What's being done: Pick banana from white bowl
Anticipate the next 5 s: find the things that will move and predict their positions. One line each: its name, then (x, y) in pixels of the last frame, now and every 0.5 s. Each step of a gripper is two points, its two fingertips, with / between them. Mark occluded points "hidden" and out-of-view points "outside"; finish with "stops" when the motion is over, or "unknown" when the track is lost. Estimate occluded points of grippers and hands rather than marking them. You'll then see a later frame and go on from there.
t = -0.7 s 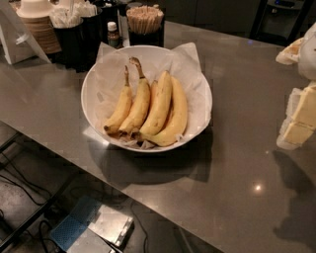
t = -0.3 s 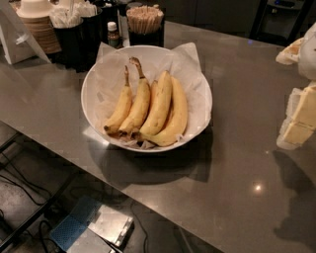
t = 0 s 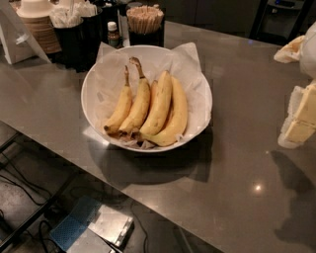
robot gripper: (283, 144)/(275, 58) (259, 151)/(227, 55) (201, 168)/(168, 54) (131, 178)/(112, 53) (73, 165)/(76, 50) (58, 141)/(64, 39) (56, 139)/(63, 39) (84, 132)/(91, 44) (103, 124)/(109, 46) (114, 115)/(120, 43) (120, 107)/(126, 39)

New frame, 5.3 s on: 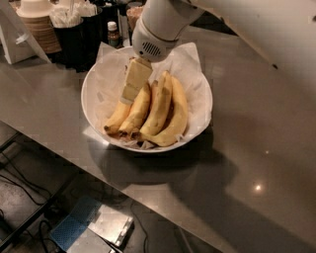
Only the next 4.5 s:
yellow banana with long stem: (139, 102) (139, 102) (139, 103) (139, 104) (140, 106) (144, 96) (155, 80) (170, 62) (174, 56) (175, 55)
robot gripper: (126, 103)/(134, 41) (126, 101)/(135, 42) (132, 88)/(136, 57) (137, 75)/(138, 70) (139, 75)/(140, 69) (148, 60)/(149, 54) (161, 39)/(163, 33) (178, 15)/(179, 9) (183, 7)/(184, 1) (184, 7)/(185, 1)

